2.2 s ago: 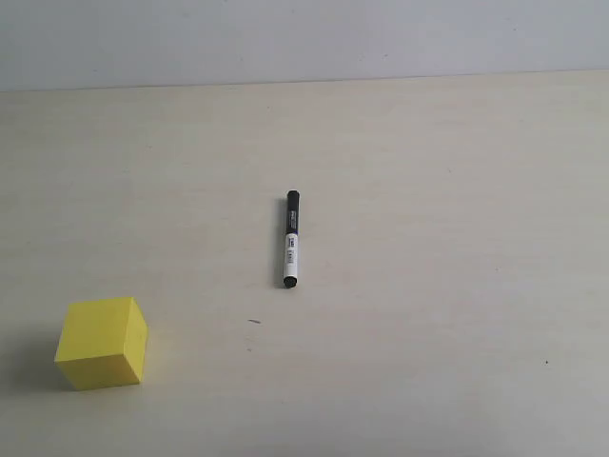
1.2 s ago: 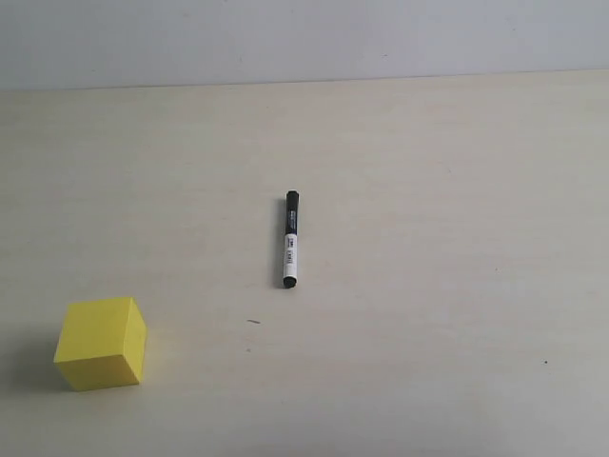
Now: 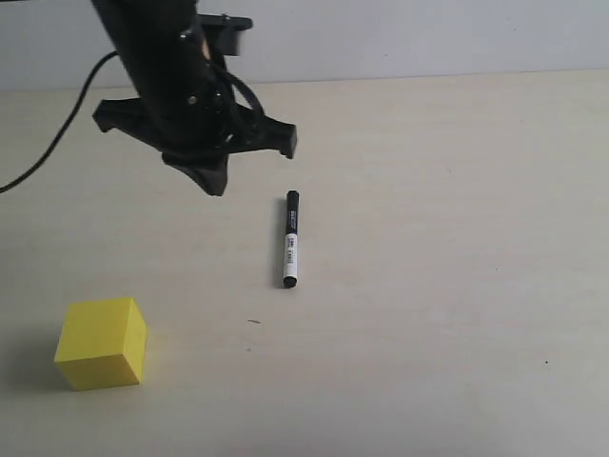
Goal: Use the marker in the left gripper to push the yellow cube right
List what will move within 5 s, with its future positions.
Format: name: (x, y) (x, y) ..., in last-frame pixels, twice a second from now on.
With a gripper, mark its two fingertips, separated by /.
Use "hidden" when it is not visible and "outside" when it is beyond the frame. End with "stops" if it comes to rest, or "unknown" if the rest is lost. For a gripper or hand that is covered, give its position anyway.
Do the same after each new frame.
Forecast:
black and white marker: (291, 239) (291, 239) (291, 239) (291, 239) (291, 239) (291, 239) (291, 239) (289, 235) (259, 193) (228, 157) hidden
robot's left gripper: (217, 186)/(218, 186) (250, 217)/(299, 227) (268, 232)/(307, 239) (272, 236)/(311, 242) (271, 249)/(309, 256) (272, 249)/(311, 256) (273, 249)/(311, 256) (283, 256)/(300, 259) (276, 204)/(294, 209) (110, 160)/(131, 168) outside

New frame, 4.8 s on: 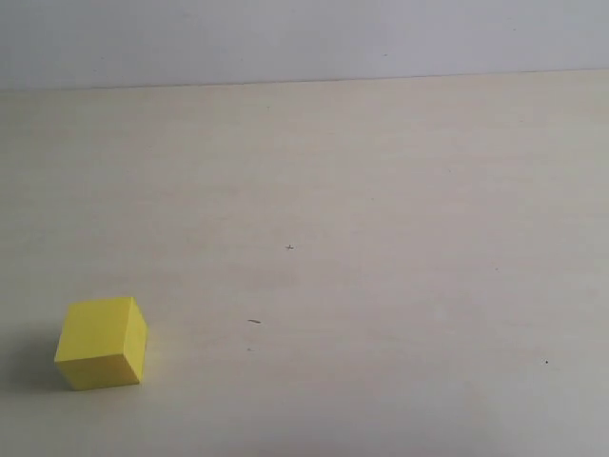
black and white marker: hidden hidden (8, 298) (9, 327) (12, 328) (10, 324) (12, 339) (13, 357) (10, 362) (11, 354) (27, 352)
yellow cube: (102, 344) (102, 344) (102, 344) (102, 344) (102, 344) (102, 344) (102, 344) (102, 344) (102, 344) (102, 344) (147, 341)
robot's left gripper: outside outside outside outside outside outside outside outside outside outside (18, 344)/(9, 363)

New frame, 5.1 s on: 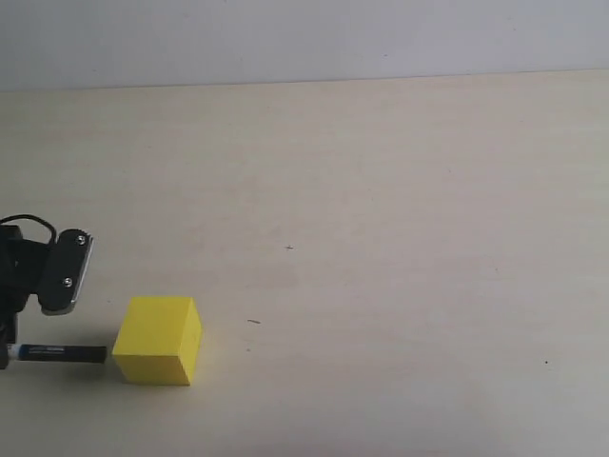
black and white marker: (30, 352) (47, 343) (63, 334) (80, 326) (131, 349) (156, 340) (180, 338) (205, 341) (222, 336) (274, 349) (269, 358)
yellow cube: (158, 341) (185, 340) (211, 338) (238, 337) (253, 340) (270, 341) (298, 342) (332, 343) (361, 343) (394, 342) (407, 340)
robot's left gripper: outside (57, 341)/(48, 362) (71, 333)/(65, 354) (51, 323)/(46, 343) (107, 345)/(101, 367) (129, 349)/(123, 371) (172, 319)/(169, 341) (192, 337)/(189, 359) (179, 340)/(176, 362) (242, 358)/(241, 380) (275, 347)/(276, 369)

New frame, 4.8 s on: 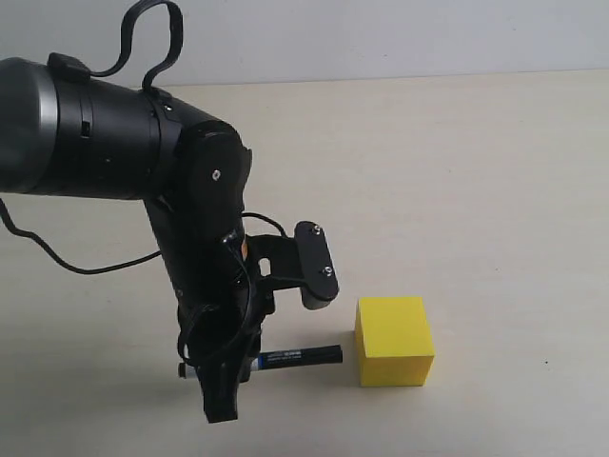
black and white marker: (261, 362) (288, 352) (331, 346) (330, 350) (351, 343) (367, 340) (375, 346) (389, 352) (358, 264) (303, 197) (265, 201)
yellow cube: (394, 342) (425, 338) (444, 336) (444, 336) (473, 334) (492, 332) (497, 327) stops
robot's left gripper: (231, 368)/(230, 390) (237, 356)/(237, 378) (287, 355)/(287, 375) (308, 354)/(309, 375) (323, 341)/(326, 362) (368, 327)/(373, 347) (343, 353)/(347, 373) (375, 360)/(380, 381) (339, 280)/(350, 295) (305, 211)/(323, 213) (260, 212)/(279, 211)

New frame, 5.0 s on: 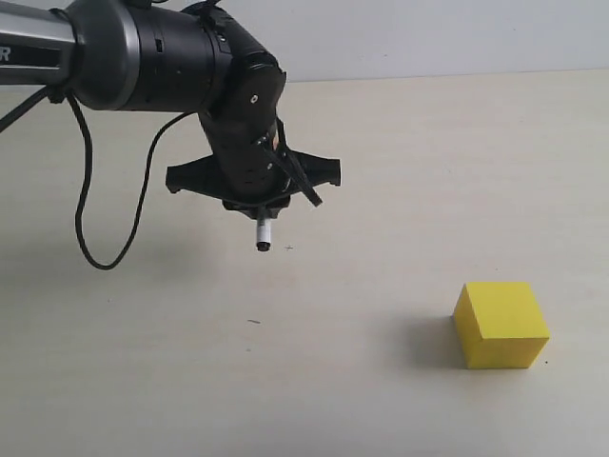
black and white marker: (265, 201) (277, 227) (283, 240) (288, 244) stops
robot's left gripper: (260, 212)/(279, 211) (272, 239)/(290, 238) (280, 253)/(298, 253) (287, 255)/(305, 255) (285, 262)/(303, 262) (282, 261)/(299, 260) (266, 260)/(312, 259) (313, 217)/(316, 218) (337, 199)/(338, 199) (188, 153)/(189, 153) (163, 138)/(163, 138)

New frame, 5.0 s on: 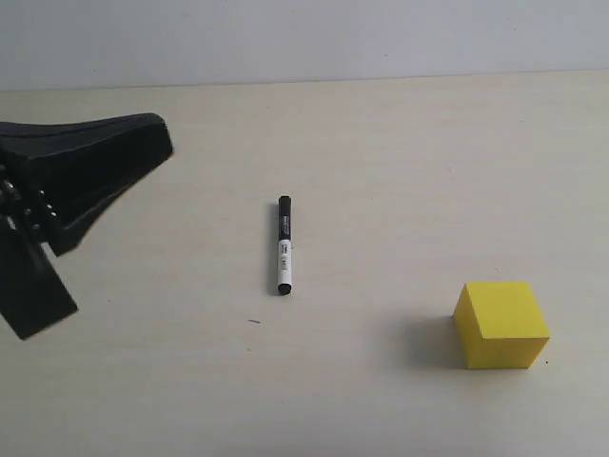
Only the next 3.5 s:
robot's left gripper: (163, 138)/(163, 138) outside outside outside outside outside outside outside

